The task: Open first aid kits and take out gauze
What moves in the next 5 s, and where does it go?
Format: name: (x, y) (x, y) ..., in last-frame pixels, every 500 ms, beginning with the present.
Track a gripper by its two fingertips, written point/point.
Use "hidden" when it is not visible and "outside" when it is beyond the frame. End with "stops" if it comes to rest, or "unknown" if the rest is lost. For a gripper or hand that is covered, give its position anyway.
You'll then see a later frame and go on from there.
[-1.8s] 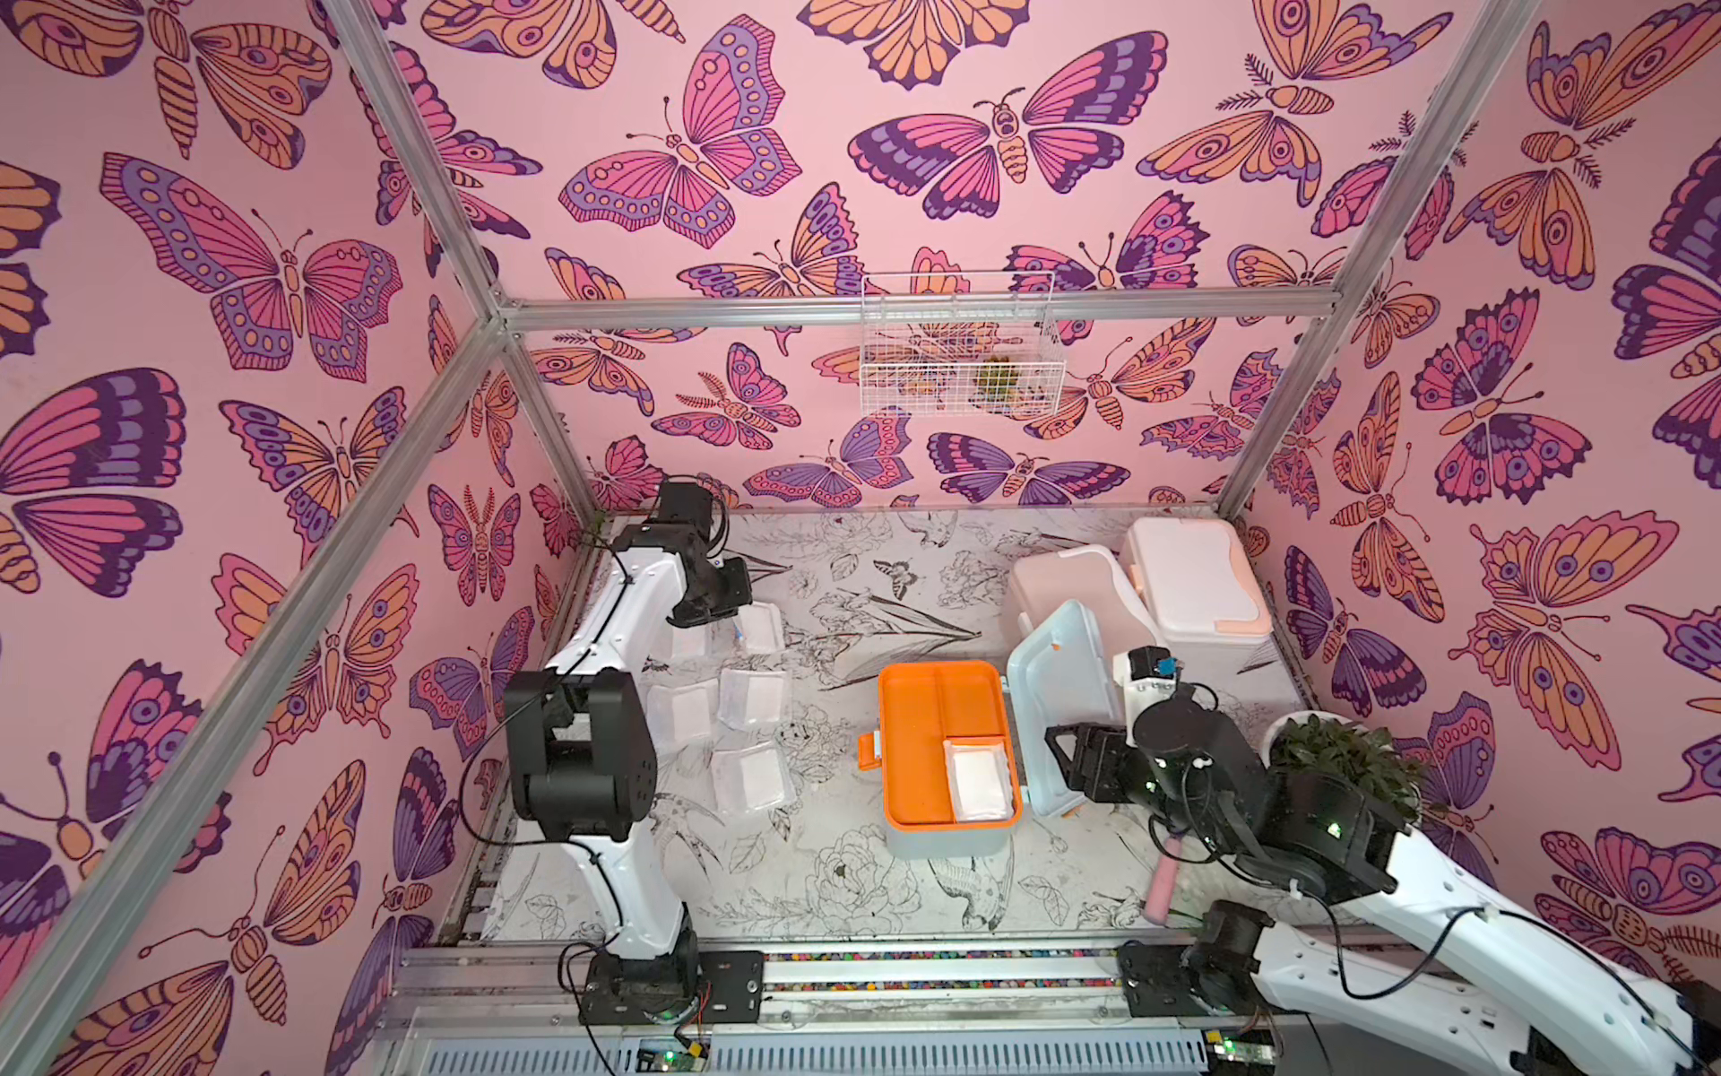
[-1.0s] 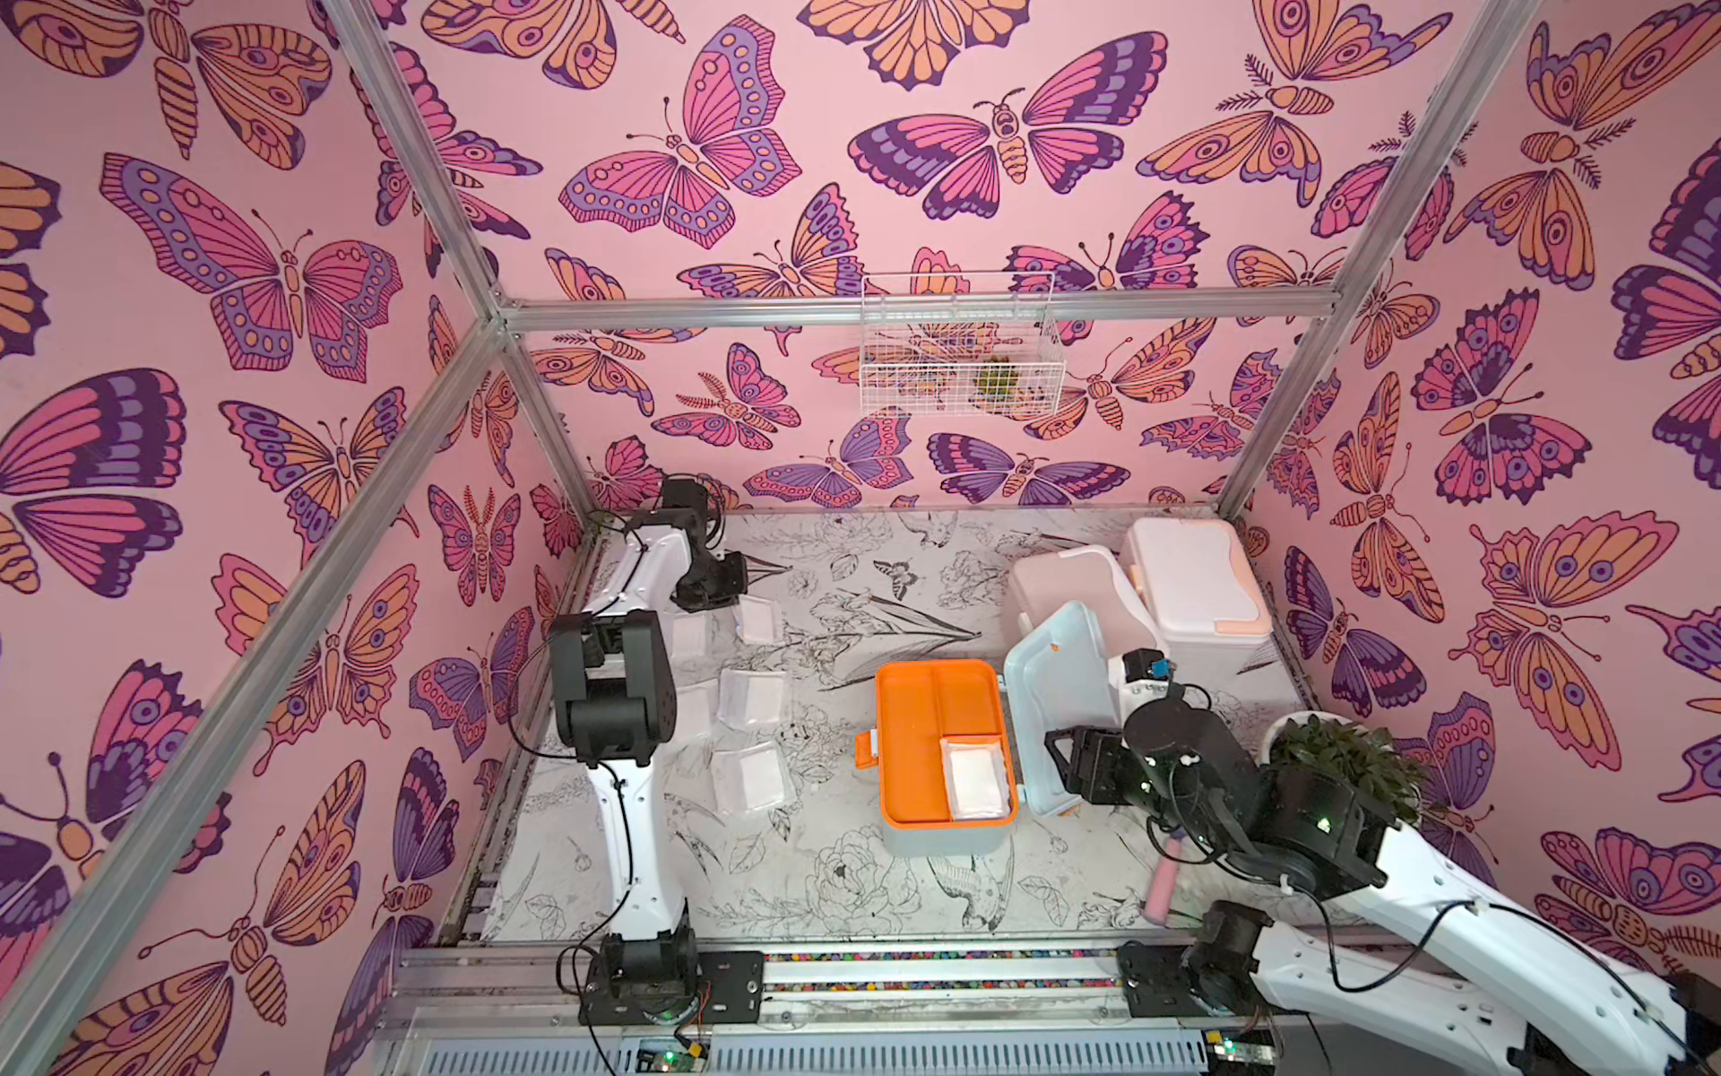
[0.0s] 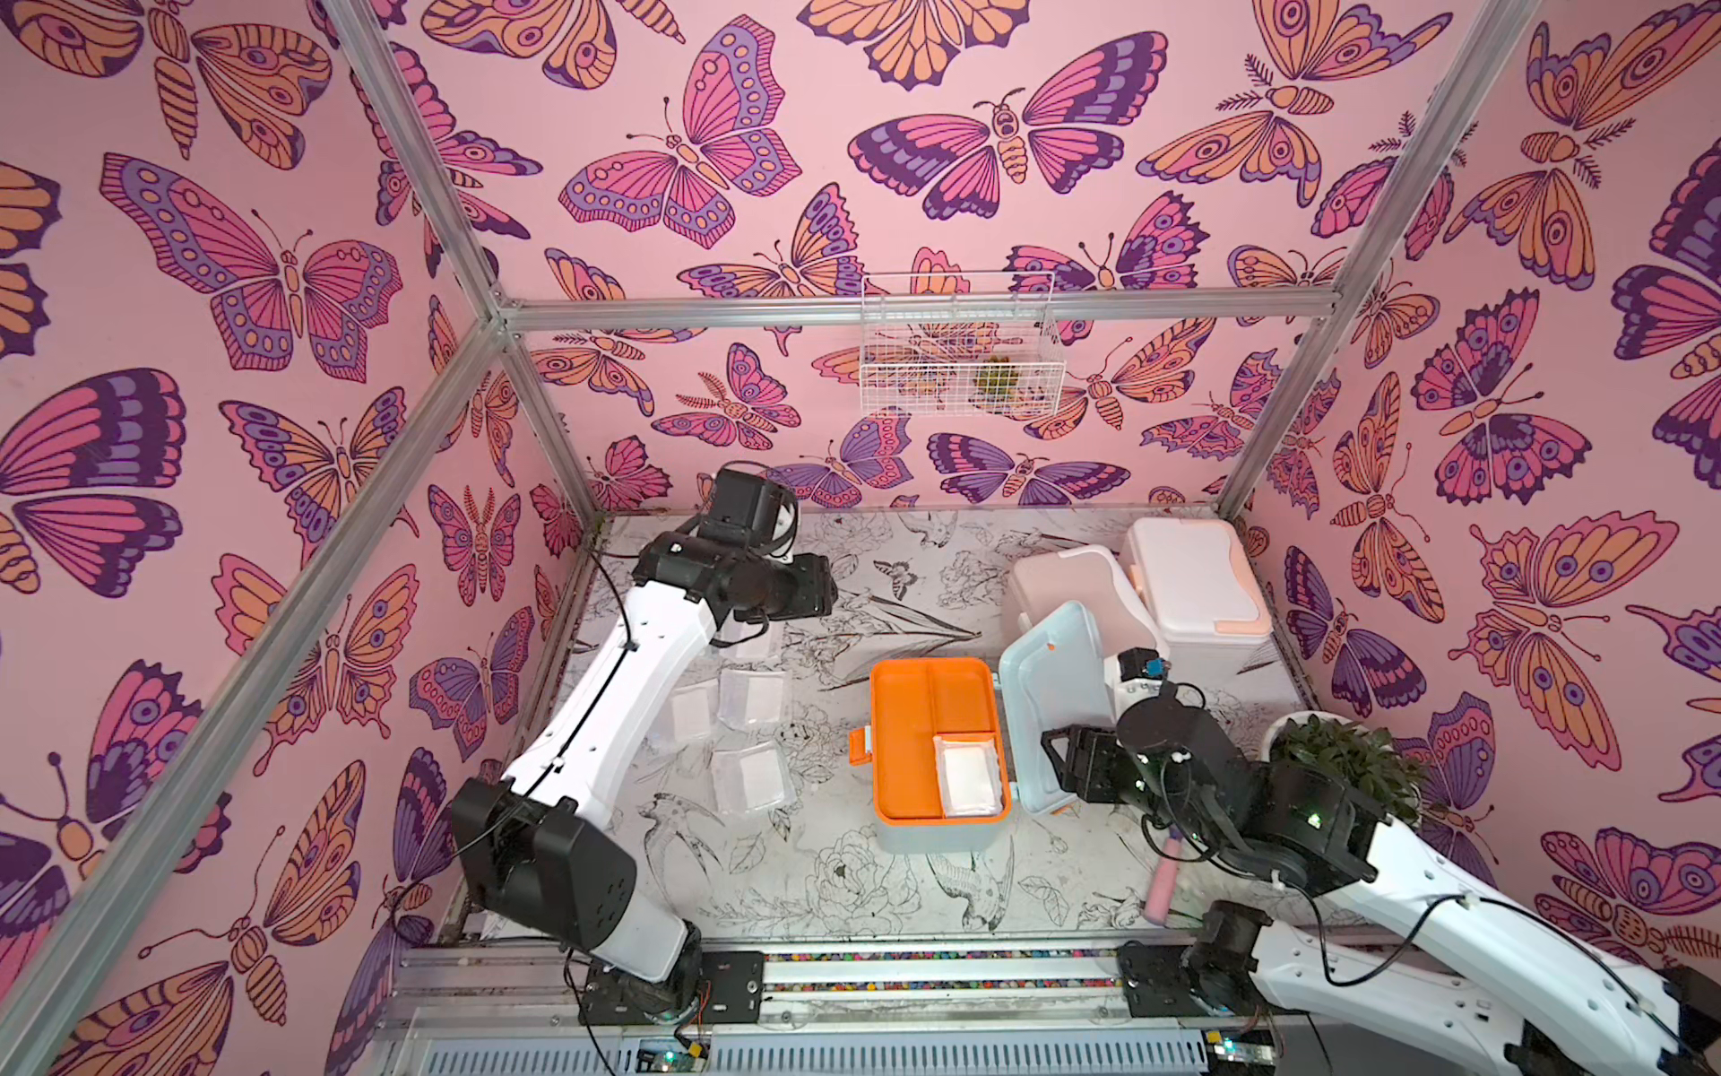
white gauze packet: (968, 777) (958, 776) (953, 775) (955, 775) (957, 775) (837, 778) (751, 781) (732, 784) (715, 785) stops
robot's left gripper: (793, 600)/(837, 594) (912, 723)/(951, 732) (933, 755)/(961, 762) (912, 748)/(955, 757) (930, 760)/(933, 761) (832, 729)/(834, 729) (676, 776)/(679, 776) (677, 761)/(679, 761) (683, 767)/(685, 768) (685, 766)/(688, 766) (663, 766)/(695, 767)
robot's right gripper: (1044, 736)/(1089, 742) (1042, 739)/(1087, 746) (1046, 744)/(1091, 751) (1046, 745)/(1092, 752) (1049, 746)/(1094, 753) (1052, 748)/(1098, 755) (1055, 752)/(1100, 759) (1060, 763)/(1106, 769) stops

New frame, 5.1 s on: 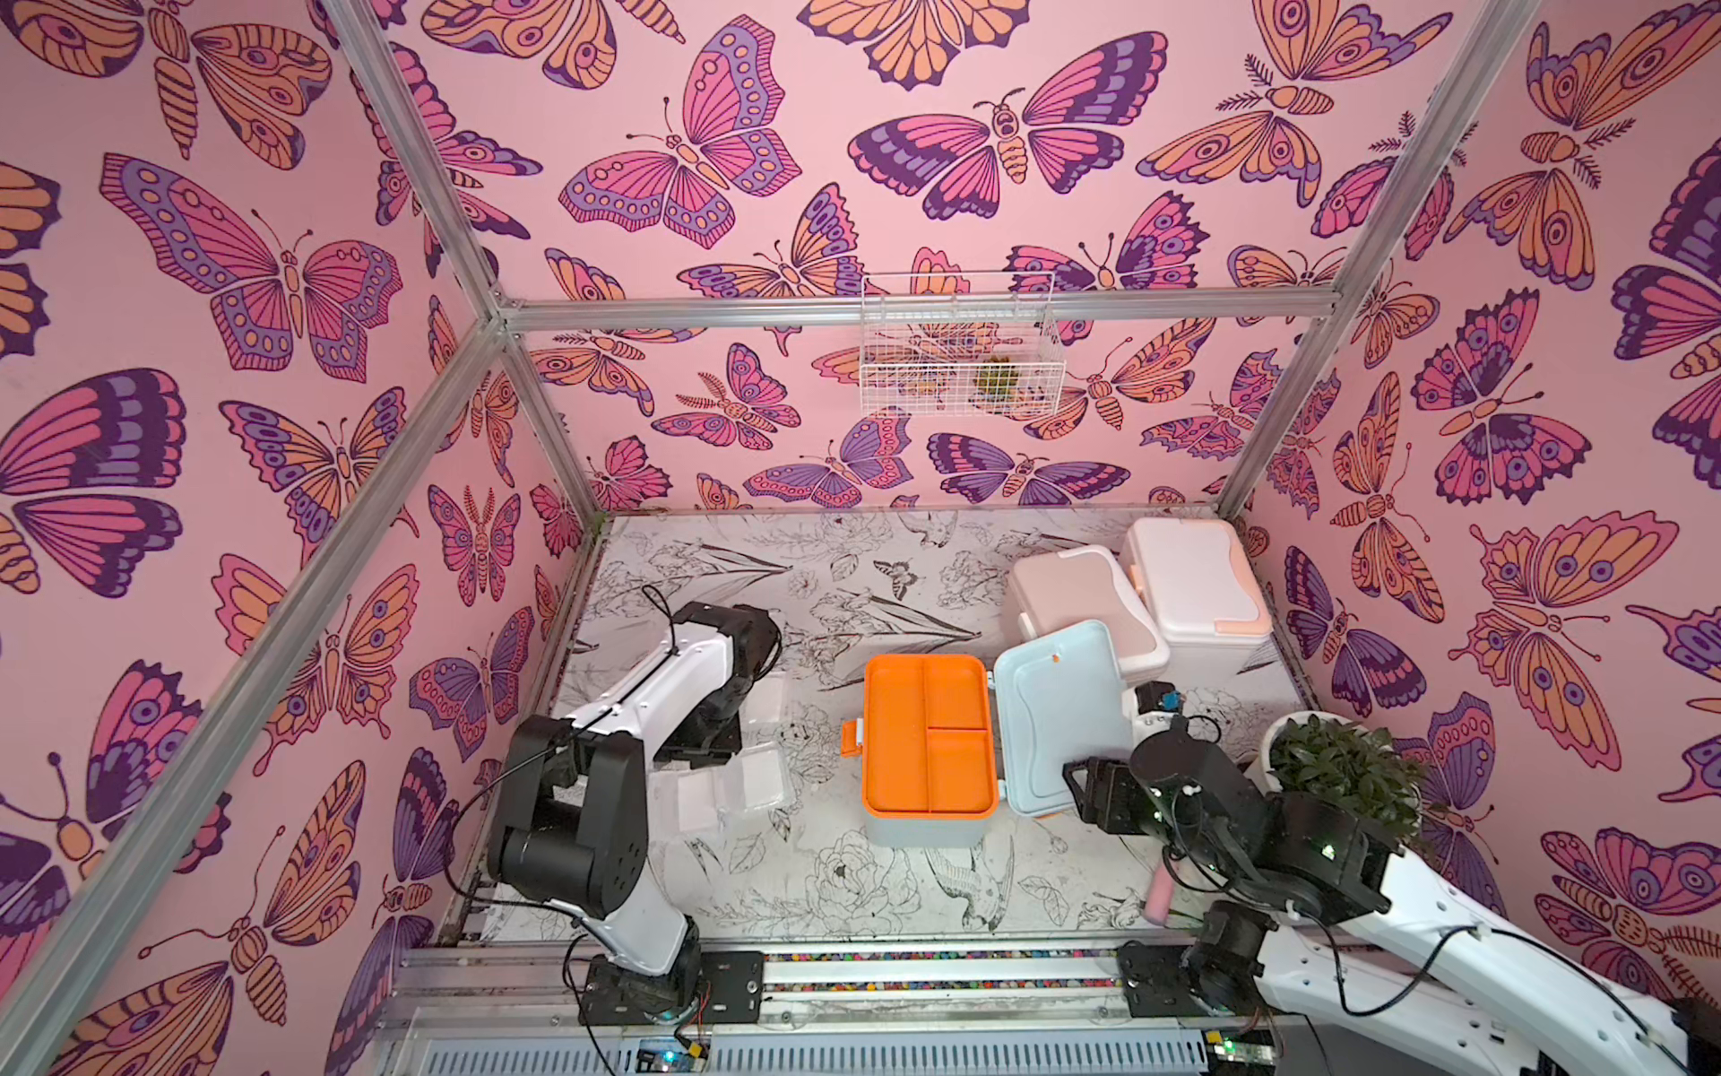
orange divided tray: (928, 734) (928, 734) (928, 734) (928, 734) (928, 734) (928, 734) (928, 734) (927, 728) (925, 723) (934, 714) (1058, 689)
robot's left gripper: (656, 764)/(691, 766) (679, 720)/(758, 705) (760, 722)/(834, 711) (772, 726)/(837, 712) (770, 742)/(832, 723) (763, 746)/(822, 724) (763, 746)/(822, 723) (786, 752)/(840, 729) (805, 753)/(857, 731) (802, 750)/(853, 729) (778, 723)/(829, 718)
robot's right gripper: (1065, 770)/(1112, 776) (1063, 770)/(1111, 776) (1106, 751)/(1168, 760) (1064, 732)/(1124, 727) (929, 747)/(975, 734) (906, 757)/(932, 754) (921, 747)/(935, 746) (913, 731)/(916, 731) (915, 731)/(916, 730) (926, 715)/(928, 714) (1037, 679)/(1038, 679)

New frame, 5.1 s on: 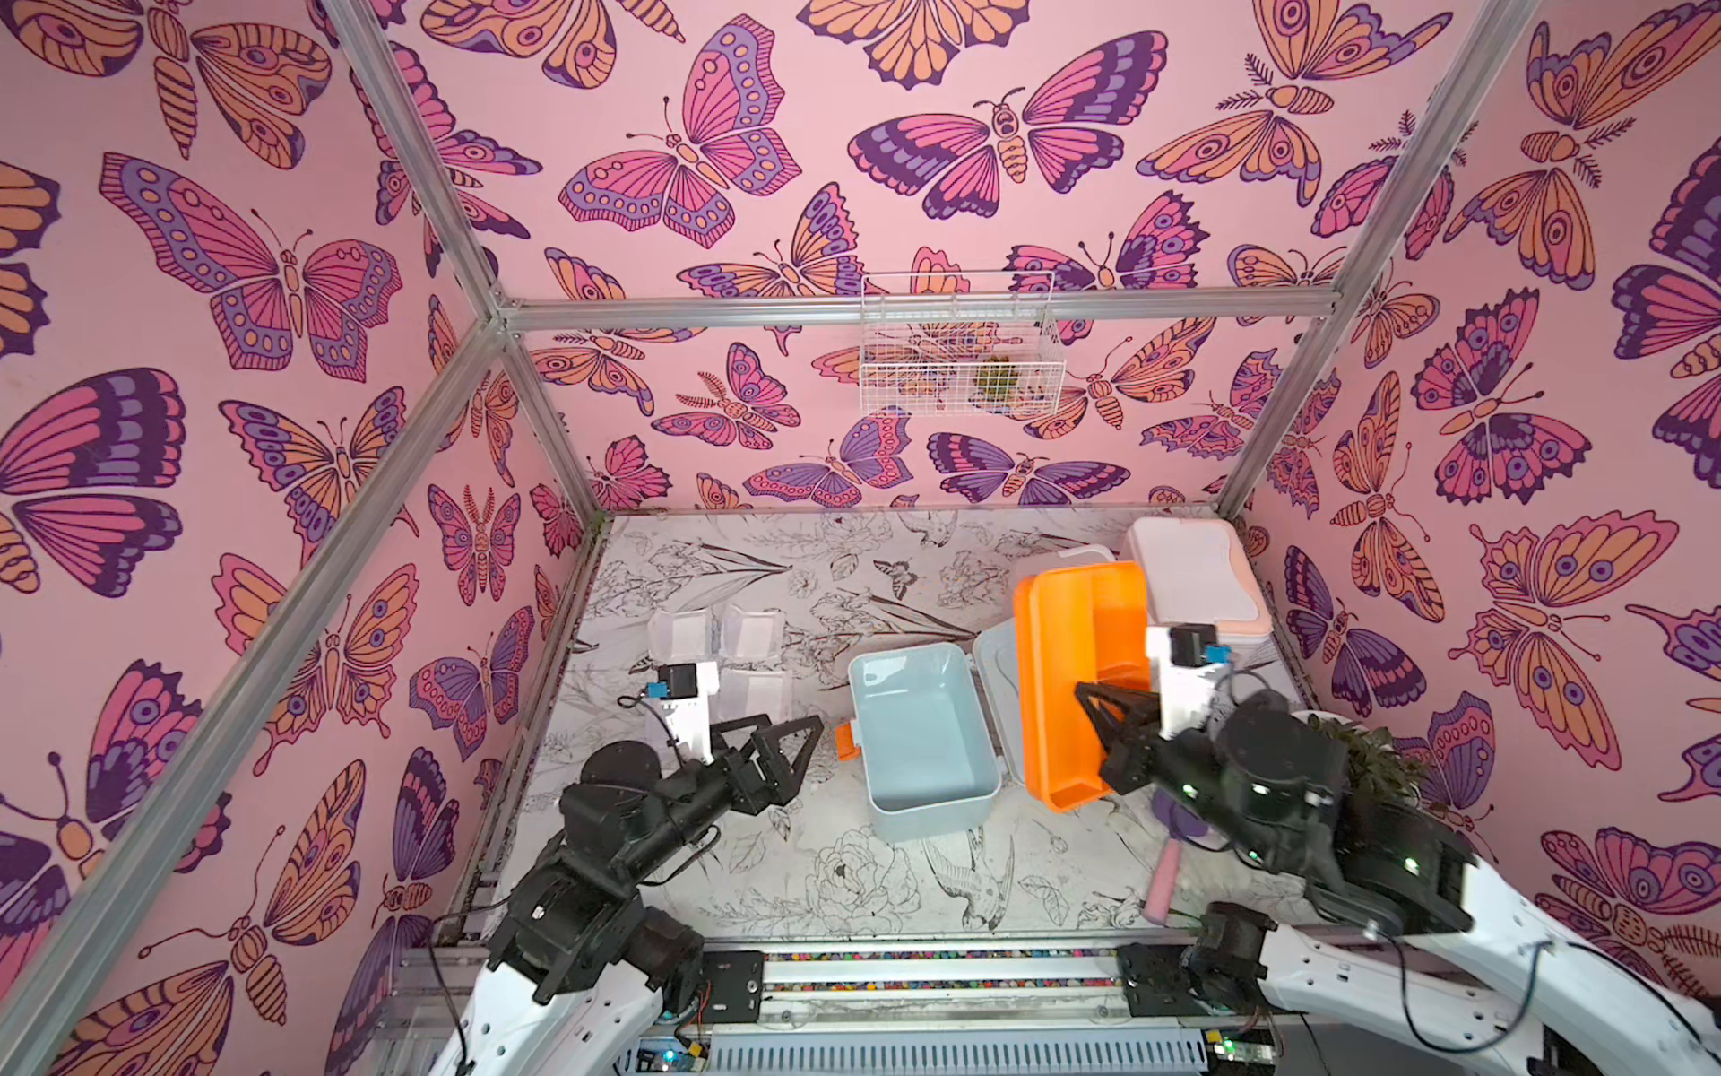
orange divided tray: (1086, 683) (1025, 691) (963, 699) (915, 706) stops
robot's left gripper: (768, 719)/(819, 719) (748, 711)/(800, 721) (793, 747)/(850, 728) (758, 739)/(814, 723) (753, 746)/(809, 729) (753, 748)/(809, 731) (753, 748)/(810, 731) (758, 751)/(815, 733) (785, 726)/(843, 712) (821, 699)/(871, 680) (855, 694)/(899, 673)
robot's right gripper: (1081, 684)/(1083, 683) (1114, 683)/(1115, 683) (955, 691)/(956, 690) (904, 716)/(905, 715) (911, 726)/(912, 726) (915, 724)/(916, 723) (913, 734)/(914, 734) (894, 723)/(946, 716) (1026, 678)/(1101, 684) (1058, 697)/(1120, 720) (1032, 680)/(1082, 701)

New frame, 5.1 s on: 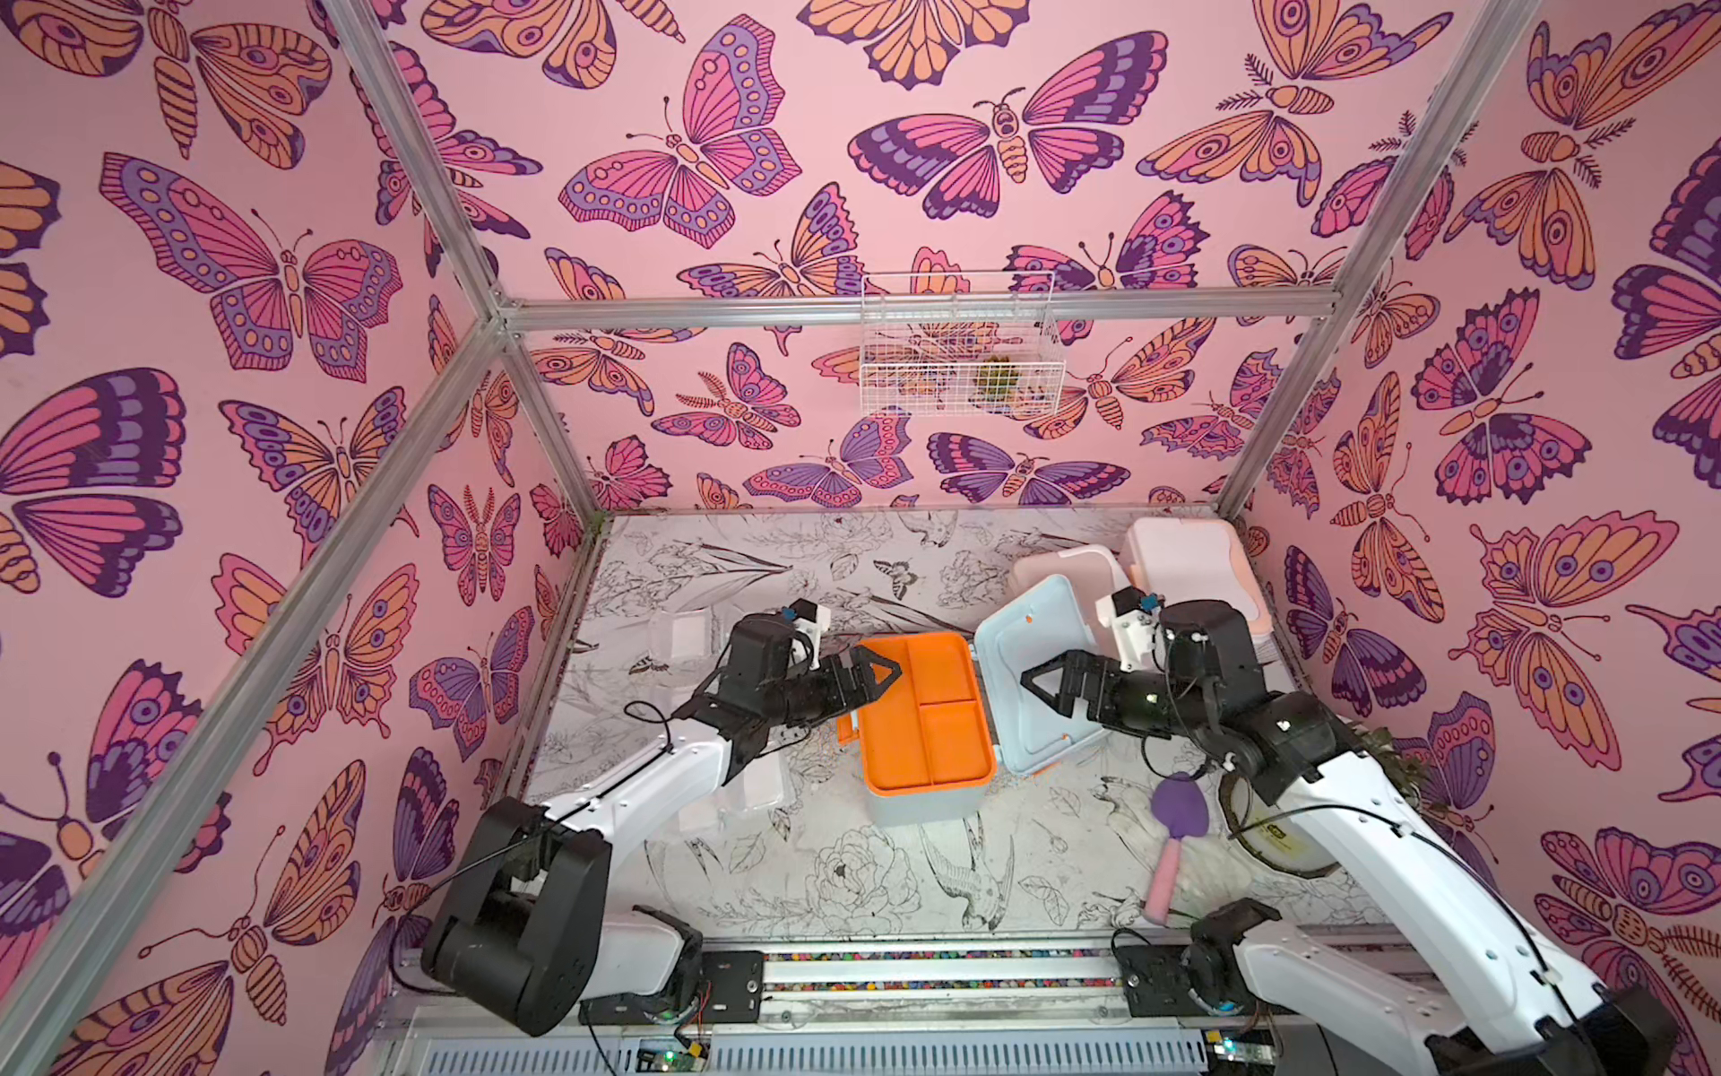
light blue first aid box with orange handle: (979, 702) (961, 720) (949, 732) stops
robot's left gripper: (858, 693)/(902, 672) (827, 706)/(869, 685) (798, 723)/(846, 704) (828, 729)/(865, 703) (842, 722)/(874, 695) (887, 719)/(902, 689) (884, 717)/(891, 688) (873, 713)/(876, 684) (888, 729)/(894, 697) (883, 725)/(888, 691) (876, 724)/(879, 690)
robot's right gripper: (1024, 676)/(1071, 694) (946, 700)/(991, 700) (957, 701)/(1010, 699) (921, 723)/(987, 698) stops

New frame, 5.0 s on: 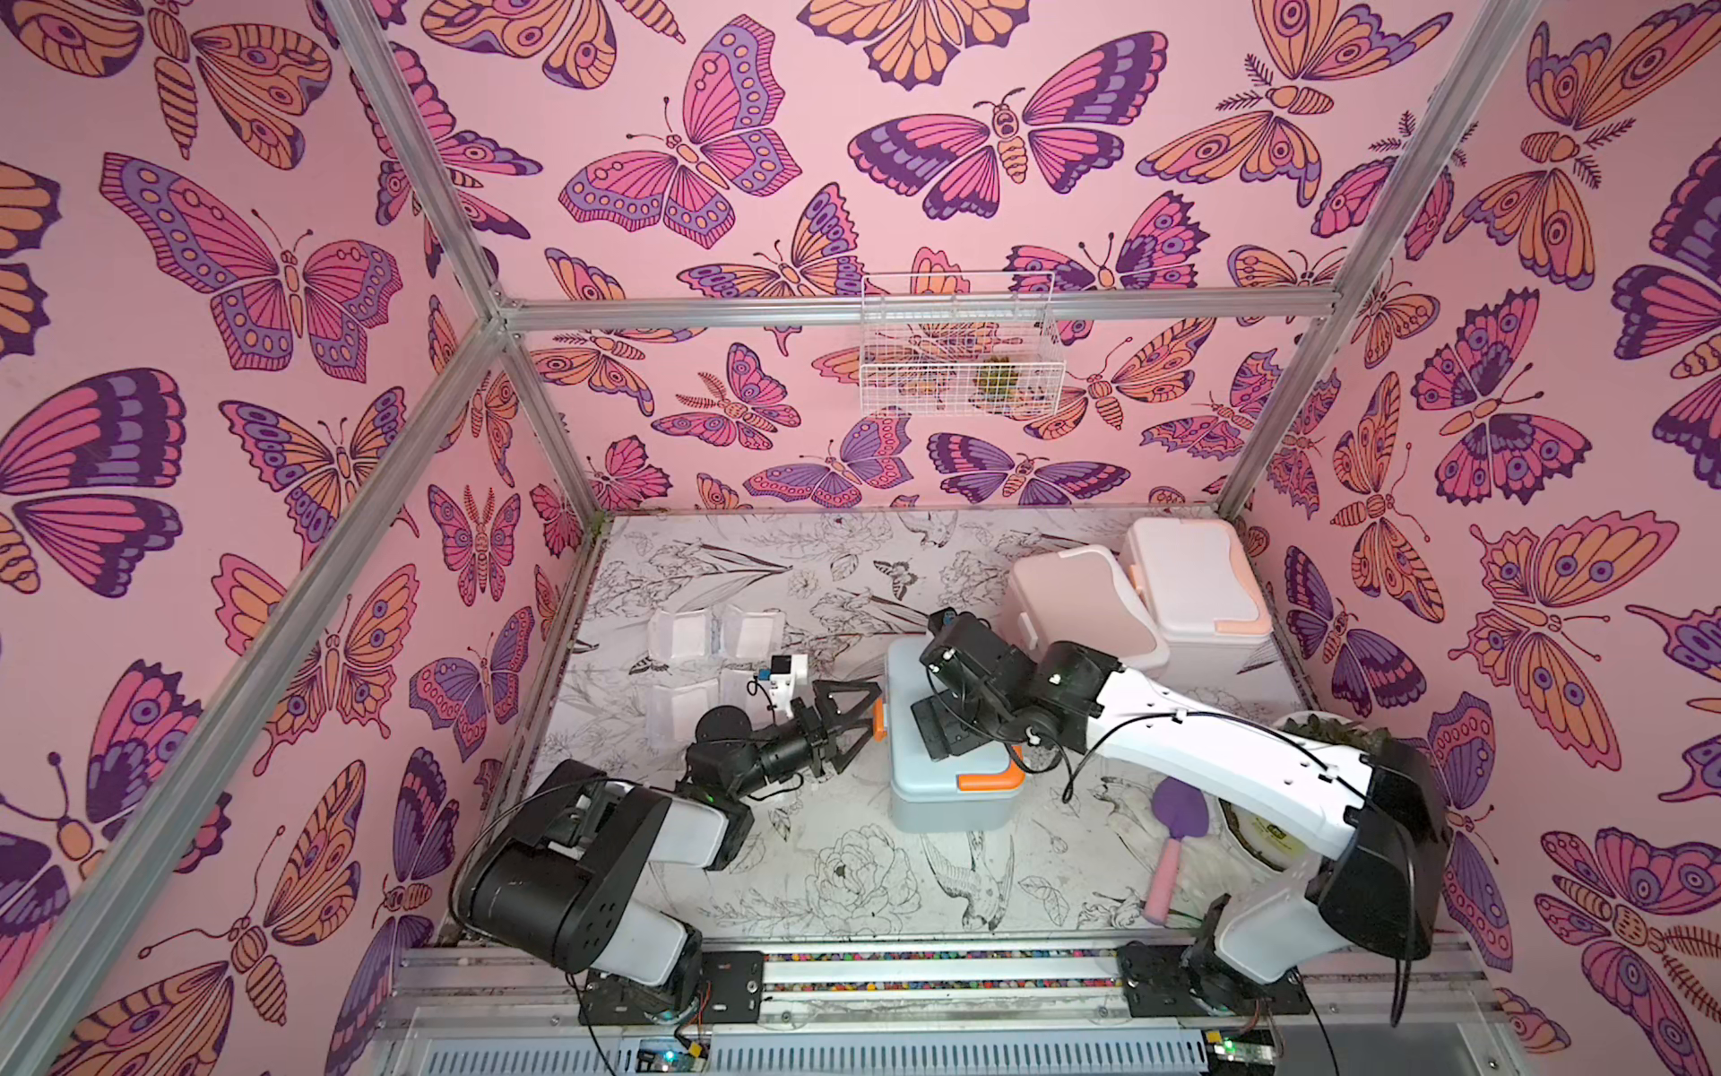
light blue first aid box with orange handle: (955, 734) (955, 734) (955, 734) (955, 733) (954, 732) (947, 729) (932, 723) (918, 716) (917, 713) (922, 685) (929, 659)
robot's left gripper: (876, 724)/(879, 690) (872, 722)/(875, 689) (855, 728)/(870, 695) (851, 724)/(892, 700) (869, 724)/(918, 704) (873, 725)/(924, 705) (874, 725)/(926, 702) (848, 663)/(890, 633) (824, 697)/(873, 680) (852, 740)/(890, 733) (882, 662)/(919, 656)
robot's right gripper: (920, 725)/(983, 701) (920, 725)/(983, 701) (920, 724)/(984, 700) (958, 737)/(1026, 716) (957, 750)/(1016, 736) (954, 744)/(1009, 732) (944, 719)/(992, 714) (917, 653)/(966, 653) (946, 757)/(997, 735) (937, 797)/(973, 783) (952, 715)/(993, 712)

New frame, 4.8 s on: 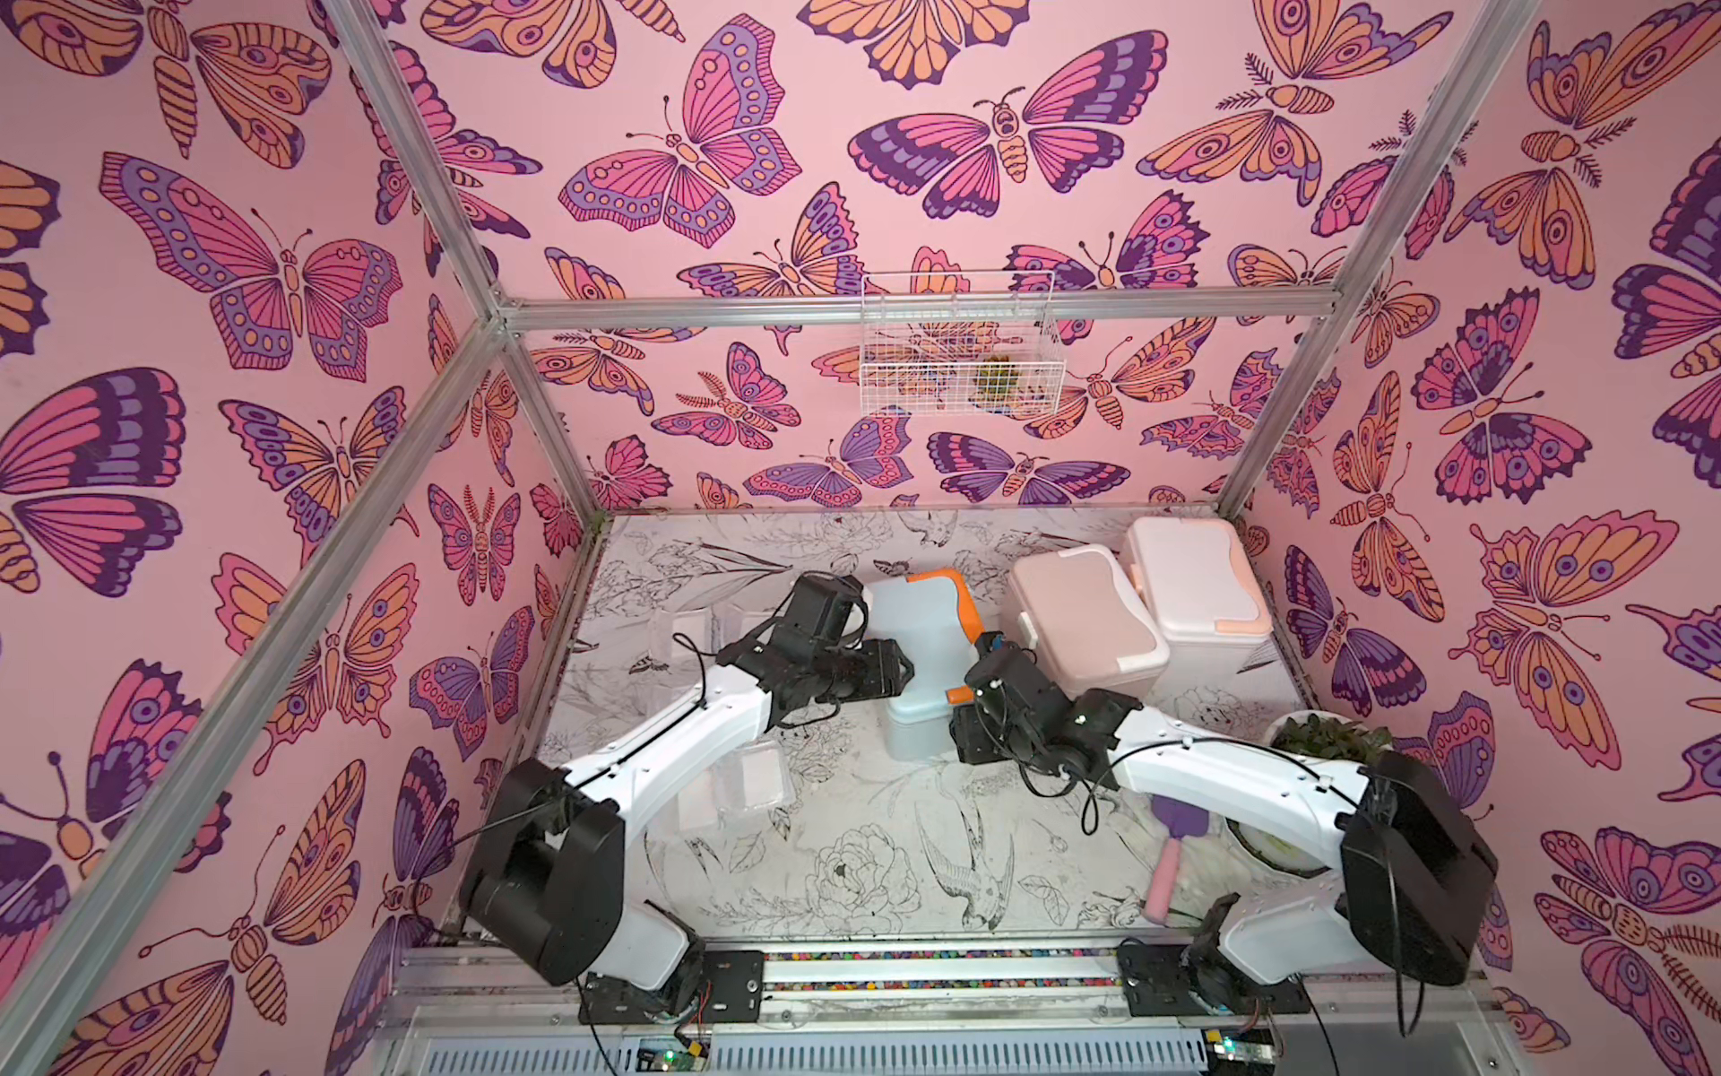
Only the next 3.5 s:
robot's left gripper: (876, 678)/(914, 672) (854, 653)/(908, 649) (749, 708)/(819, 701) (695, 711)/(767, 694) (645, 701)/(718, 682) (646, 697)/(717, 684) (656, 684)/(723, 676) (654, 659)/(722, 650)
robot's right gripper: (950, 728)/(988, 724) (970, 710)/(1030, 703) (1063, 744)/(1135, 748) (1104, 721)/(1172, 744) (1116, 677)/(1185, 694) (1148, 691)/(1221, 707) (1156, 665)/(1228, 683) (1133, 649)/(1202, 660)

